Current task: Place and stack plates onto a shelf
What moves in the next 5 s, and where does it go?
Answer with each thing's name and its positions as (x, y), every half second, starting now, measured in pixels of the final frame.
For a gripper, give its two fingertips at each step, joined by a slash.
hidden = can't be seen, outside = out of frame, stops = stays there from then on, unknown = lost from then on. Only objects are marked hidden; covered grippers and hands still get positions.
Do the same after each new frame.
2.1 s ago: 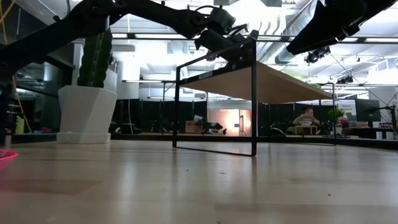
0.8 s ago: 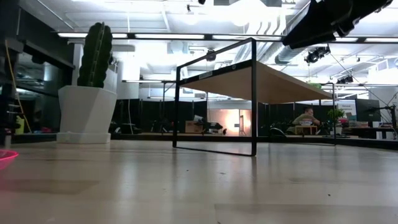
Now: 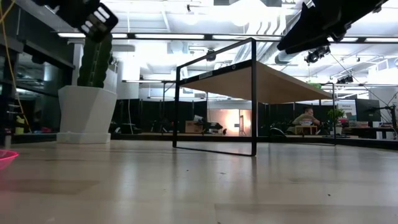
pink translucent plate: (1, 159) (1, 159) (1, 159) (1, 158) (43, 105) (113, 23) (209, 39) (235, 50) (243, 59) (252, 68) (252, 68)
robot's left gripper: (82, 4)/outside (29, 76)/outside (48, 160)/(3, 157) (15, 170)/outside (6, 142)/(6, 142) (157, 25)/(157, 25) (205, 19)/(205, 19) (227, 54)/(227, 54) (228, 61)/(228, 61) (232, 64)/(232, 64) (235, 61)/(236, 60)
robot's right gripper: (279, 47)/(286, 51) (280, 49)/(286, 54) (280, 49)/(286, 55) (280, 49)/(287, 55) (280, 49)/(287, 55) (281, 51)/(287, 57) (283, 53)/(288, 59) (283, 54)/(289, 60) (284, 65)/(288, 68) stops

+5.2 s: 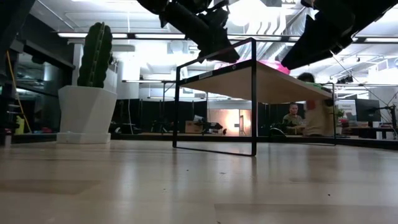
robot's left gripper: (235, 61)/(238, 58) (217, 29)/(219, 22) (168, 5)/outside (128, 8)/outside (107, 34)/(107, 34) (94, 43)/(94, 43) (95, 43)/(95, 43) (97, 46)/(97, 46) (95, 49)/(95, 49) (95, 50)/(95, 50) (91, 39)/(91, 39)
robot's right gripper: (283, 64)/(288, 67) (282, 61)/(287, 65) (284, 2)/(286, 15) outside/(268, 3) (287, 8)/(287, 8) (306, 27)/(306, 27) (323, 15)/(323, 15) (325, 23)/(325, 23) (321, 54)/(321, 54) (321, 54)/(321, 54) (322, 50)/(322, 50)

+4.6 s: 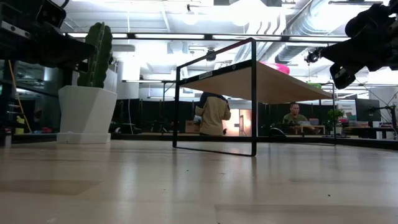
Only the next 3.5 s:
robot's left gripper: (95, 50)/(95, 50) (88, 50)/(88, 50) (84, 46)/(84, 46) stops
robot's right gripper: (321, 54)/(321, 54) (323, 45)/(323, 46) stops

